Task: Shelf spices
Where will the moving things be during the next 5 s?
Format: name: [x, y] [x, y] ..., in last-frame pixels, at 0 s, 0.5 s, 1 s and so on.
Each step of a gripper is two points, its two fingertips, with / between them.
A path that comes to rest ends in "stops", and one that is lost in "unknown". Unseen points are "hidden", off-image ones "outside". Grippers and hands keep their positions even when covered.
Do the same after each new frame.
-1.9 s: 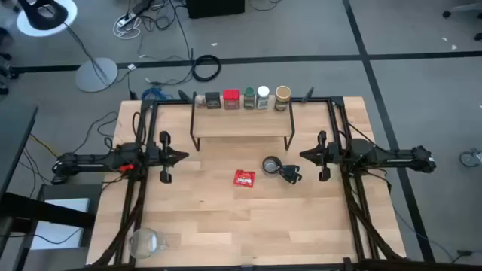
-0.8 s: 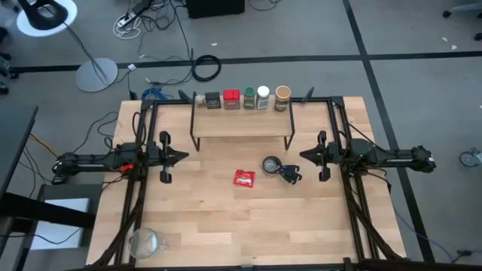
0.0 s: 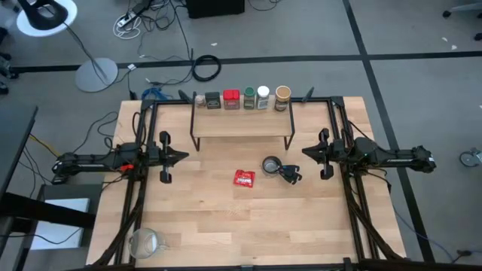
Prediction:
robot's left gripper: [189, 155]/[189, 156] [185, 152]/[185, 152] [175, 145]/[175, 145] [177, 138]/[176, 139] [204, 128]/[204, 128] [205, 108]/[207, 111] [204, 96]/[210, 103] [204, 100]/[209, 107] stops
robot's right gripper: [302, 151]/[301, 150] [312, 134]/[312, 133] [328, 112]/[329, 110] [315, 98]/[316, 96] [303, 87]/[304, 86] [302, 85]/[302, 83] [285, 88]/[286, 86] [281, 86]/[286, 73] [283, 94]/[292, 77] [277, 101]/[284, 85] [275, 102]/[280, 90]

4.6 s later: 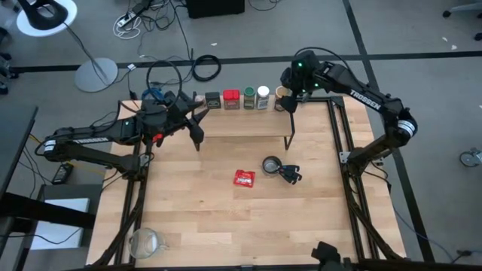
tan-lidded spice jar: [282, 99] [285, 97] [287, 95] [294, 107] [303, 128] [299, 154] [291, 181] [293, 188] hidden hidden hidden
robot's right gripper: [276, 102]/[283, 86] [275, 102]/[280, 91] [280, 99]/[285, 88] [291, 109]/[296, 97] [301, 126]/[309, 116] [289, 157]/[296, 146] [286, 183]/[291, 171] [288, 195]/[294, 183] [280, 193]/[287, 182] [277, 195]/[283, 183] [273, 196]/[281, 180]

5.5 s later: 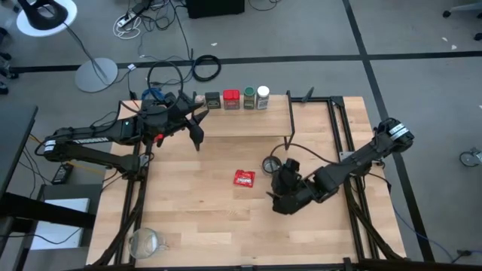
white-lidded spice jar: [262, 98] [262, 98] [262, 98] [262, 98] [262, 98] [262, 98] [262, 98] [268, 100] [266, 134] [258, 172] [253, 187]
robot's right gripper: [267, 190]/[272, 172] [266, 142]/[273, 123] [273, 99]/[282, 83] [263, 95]/[271, 80] [259, 96]/[265, 83] [258, 97]/[263, 86] [258, 95]/[262, 87] [264, 95]/[268, 87] [267, 133]/[268, 123] [253, 176]/[256, 166] [247, 190]/[251, 181]

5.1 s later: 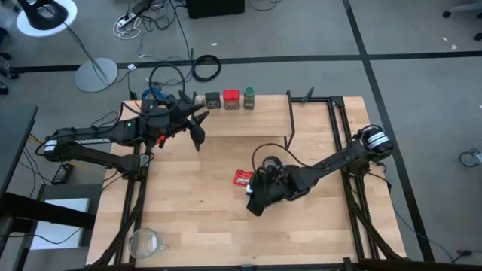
robot's right gripper: [247, 192]/[252, 183] [254, 191]/[260, 183] [255, 192]/[261, 183] [254, 195]/[259, 184] [251, 175]/[254, 160] [256, 111]/[262, 96] [247, 98]/[253, 84] [244, 97]/[250, 83] [245, 97]/[250, 86] [244, 97]/[248, 89] [249, 105]/[251, 94]

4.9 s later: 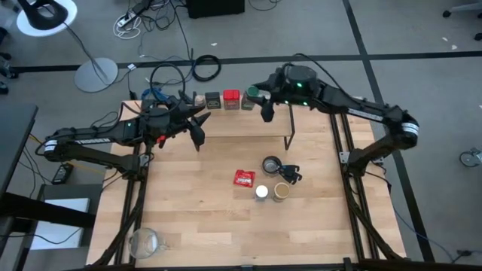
green-lidded spice jar: [250, 98] [240, 142] [229, 187] [226, 189] [223, 192] stops
robot's left gripper: [205, 107]/[211, 113] [205, 106]/[211, 113] [205, 106]/[210, 112] [205, 106]/[210, 112] [205, 106]/[210, 112] [205, 106]/[210, 112] [215, 106]/[221, 114] [227, 88]/[236, 105] [233, 84]/[239, 101] [232, 85]/[237, 101] [233, 95]/[236, 107]
robot's right gripper: [247, 98]/[251, 88] [242, 155]/[242, 144] [225, 189]/[226, 178] [219, 191]/[221, 181] [219, 194]/[221, 184] [218, 198]/[220, 185] [222, 182]/[223, 167] [252, 173]/[254, 156] [261, 185]/[262, 167] stops

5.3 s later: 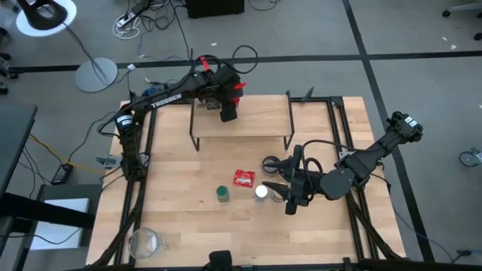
red spice tin: [231, 99] [227, 104] [207, 140] hidden [213, 175] stops
robot's left gripper: [233, 95]/[235, 104] [237, 96]/[239, 108] [205, 134]/[208, 145] [208, 167]/[209, 176] [216, 173]/[218, 181] [216, 172]/[220, 183] [212, 168]/[216, 180] [207, 122]/[212, 133] [206, 93]/[211, 109] [210, 86]/[214, 104] [210, 88]/[215, 105]

